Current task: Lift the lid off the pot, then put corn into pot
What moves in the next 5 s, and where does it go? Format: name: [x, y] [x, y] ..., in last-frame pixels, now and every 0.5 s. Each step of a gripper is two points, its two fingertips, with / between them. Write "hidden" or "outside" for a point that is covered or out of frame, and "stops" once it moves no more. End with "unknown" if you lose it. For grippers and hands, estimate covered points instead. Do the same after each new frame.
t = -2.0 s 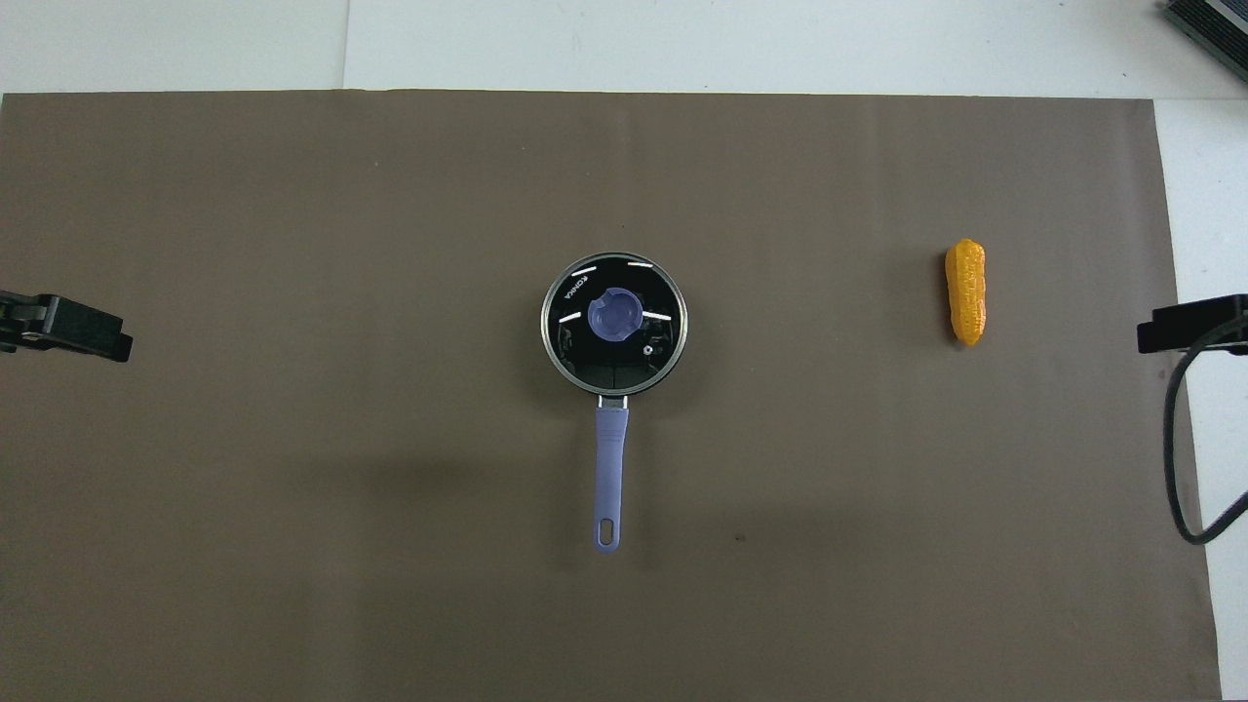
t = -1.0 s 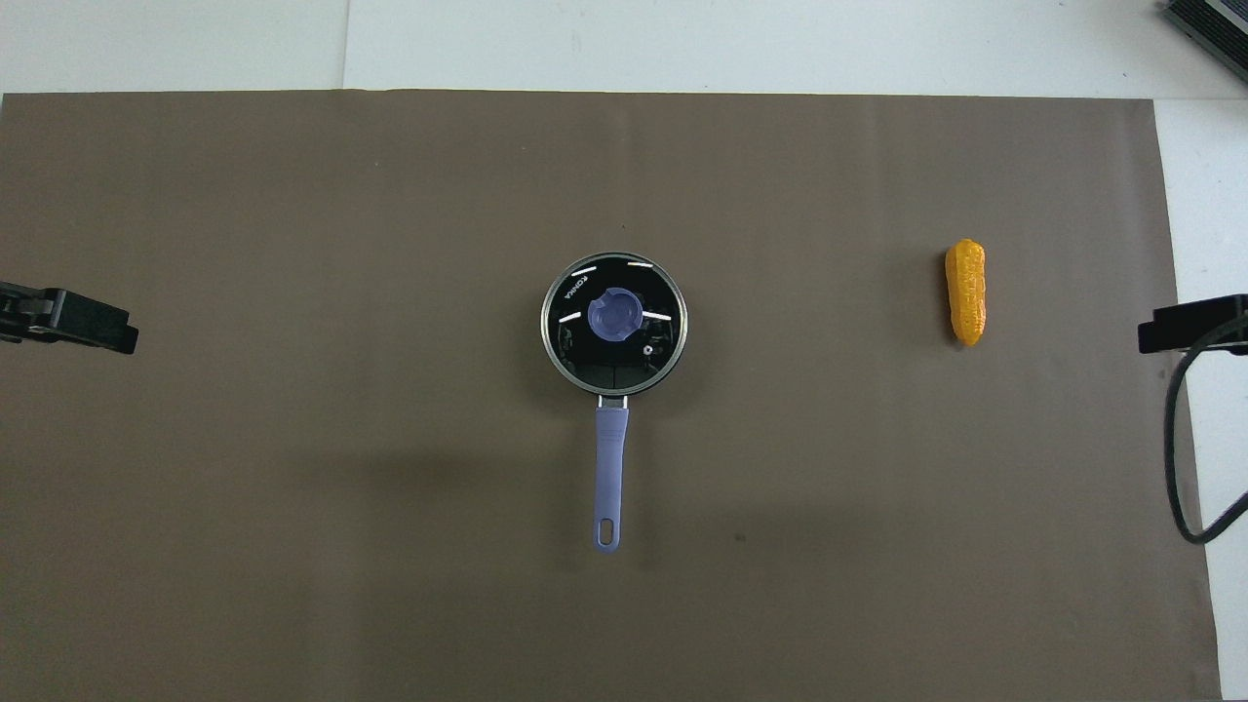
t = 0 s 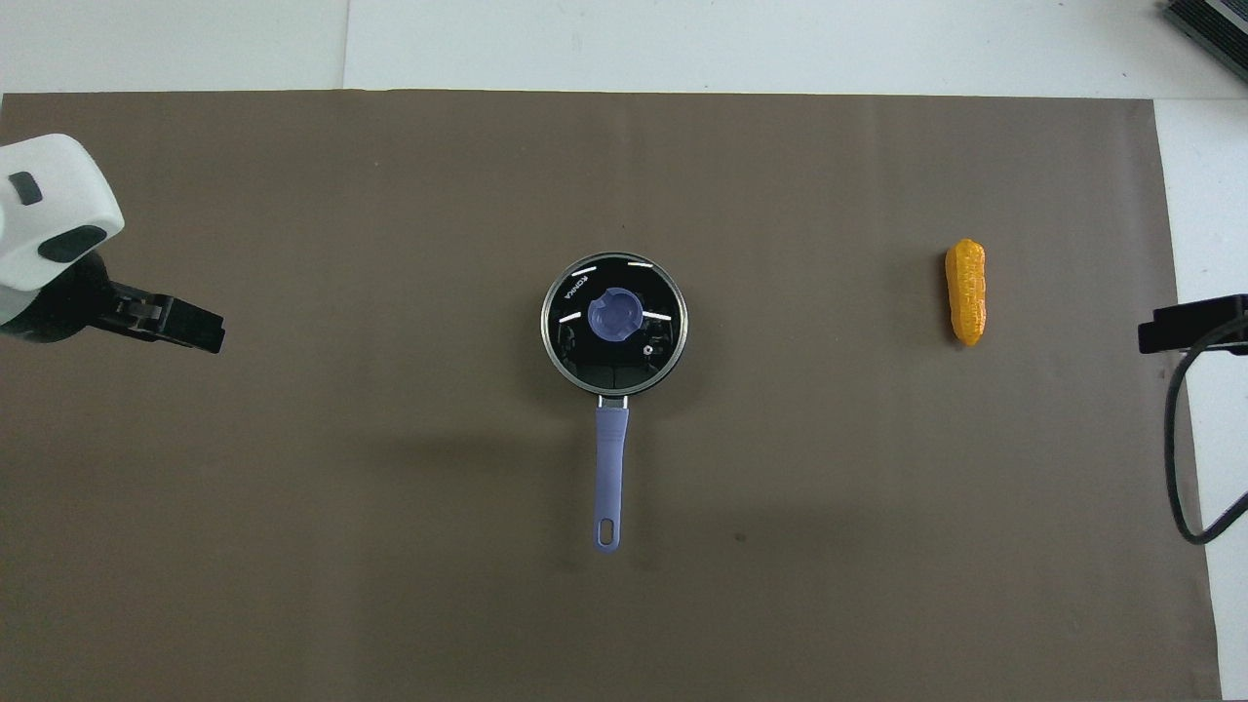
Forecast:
robot's left gripper: [256, 340]/[161, 316] [354, 343]/[266, 320] [471, 355]/[390, 338] [552, 360]/[477, 345] [612, 349]/[531, 335] [659, 347]/[579, 335] [655, 337]/[581, 322] [656, 326]/[582, 311] [655, 323]/[581, 308] [637, 319]/[591, 310] [620, 302]/[573, 294]

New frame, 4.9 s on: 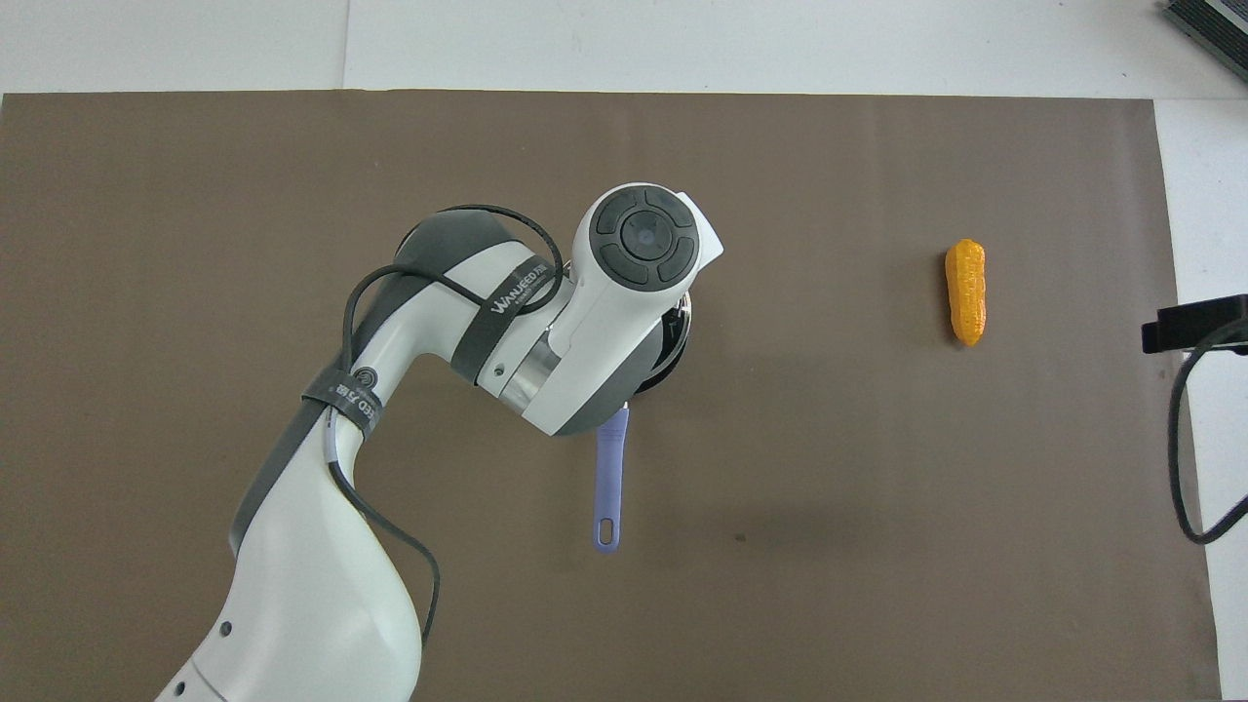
glass lid with blue knob: [616, 310] [586, 293] [444, 289] [376, 310] [318, 342] [300, 360] stops
yellow corn cob: [965, 291] [965, 291] [965, 291] [965, 291] [965, 291] [962, 289] [953, 260] [874, 255] [752, 290] [680, 315] [616, 333]
robot's left gripper: [628, 308]/[582, 300] [569, 269]/[517, 262] [449, 278]/[398, 267] [378, 296]/[331, 282] [313, 338]/[269, 323] [303, 356]/[262, 340] [318, 360]/[252, 333] [313, 338]/[243, 314] [283, 314]/[210, 299] [184, 311]/[101, 301] [149, 340]/[54, 343]
robot's right gripper: outside/[1156, 338] [1145, 284]/[1044, 292] [1038, 230]/[963, 250] [1010, 244]/[944, 260] [988, 258]/[925, 271] [965, 265]/[938, 270] [959, 235]/[929, 240] [900, 234]/[865, 238] [751, 277]/[716, 278] [663, 319]/[630, 319] [628, 324]/[596, 324]

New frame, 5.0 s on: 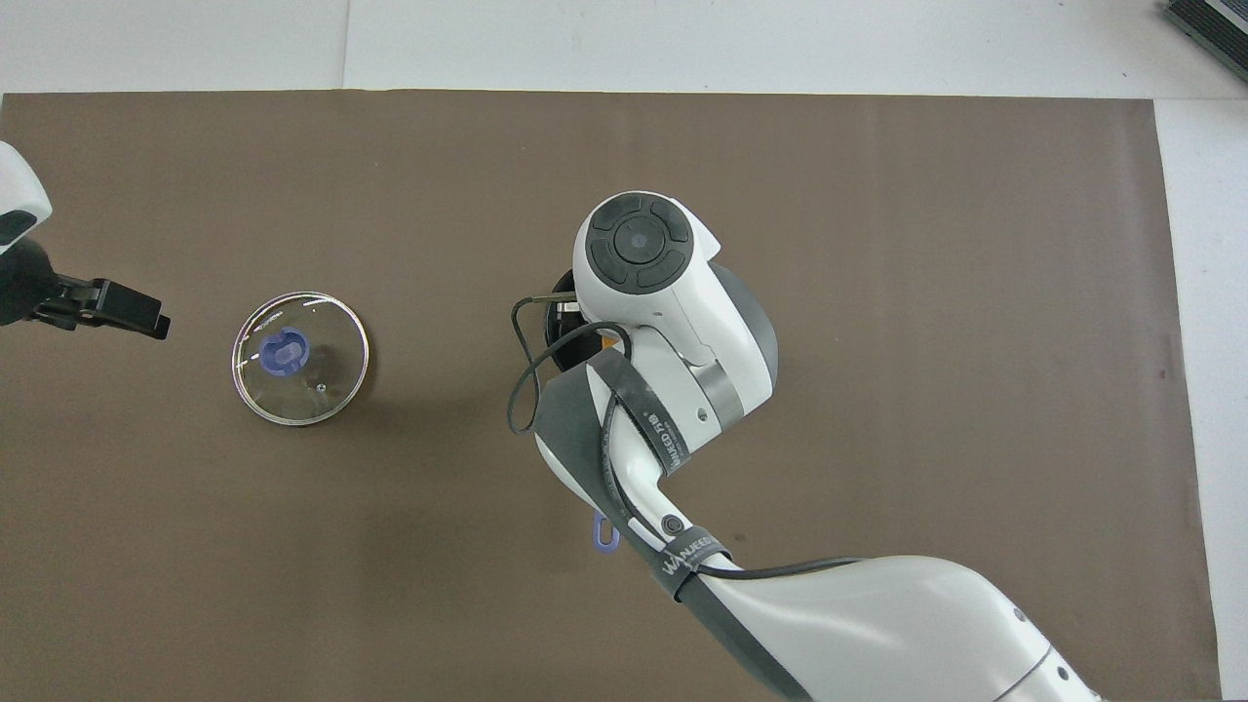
robot's left gripper: [150, 339]/[56, 342] [109, 342]/[3, 353] [123, 345]/[15, 352] [120, 340]/[8, 339] [116, 338]/[4, 336] [116, 330]/[4, 322] [107, 328]/outside stops
robot's right gripper: [628, 324]/[597, 324] [626, 319]/[595, 319] [627, 312]/[597, 311] [637, 310]/[584, 308] [649, 284]/[576, 280] [794, 228]/[709, 225] [943, 240]/[846, 236] [1135, 286]/[1022, 273] [1246, 335]/[1125, 312] [1246, 332]/[1128, 320] outside/[1144, 336]

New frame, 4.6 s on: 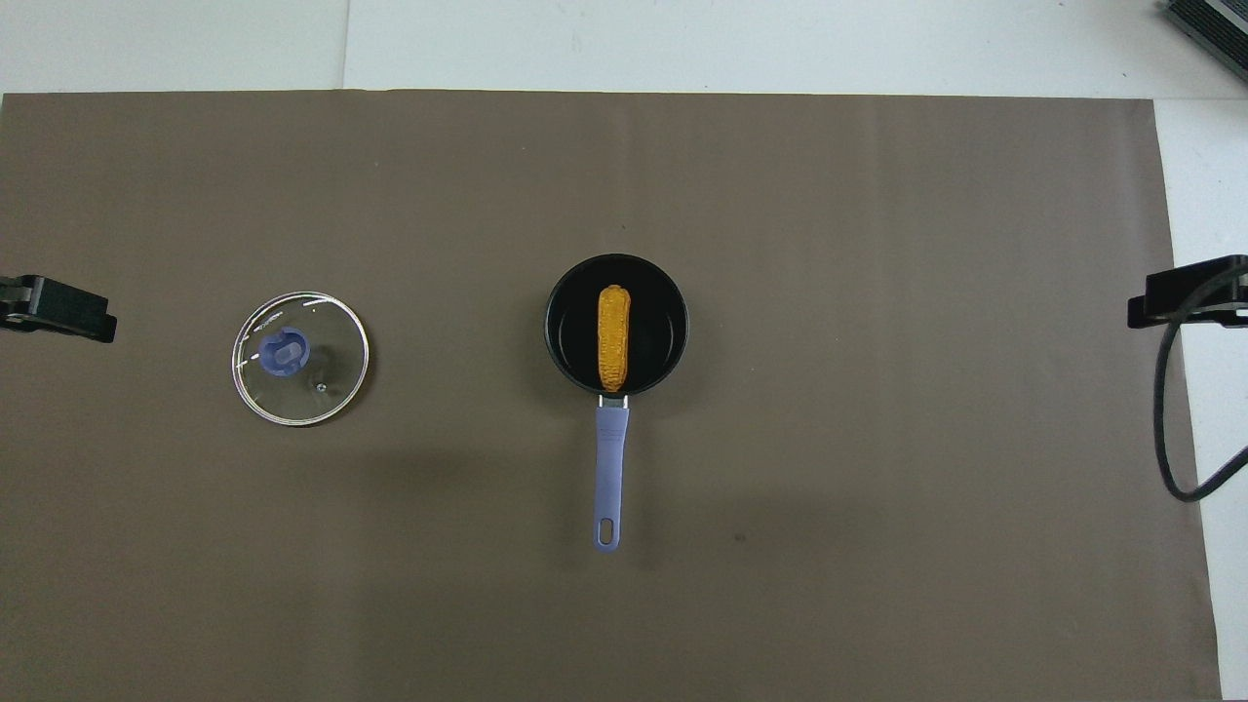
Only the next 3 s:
robot's right gripper: [1241, 339]/[1124, 326] outside/[1153, 334] outside/[1149, 329] stops

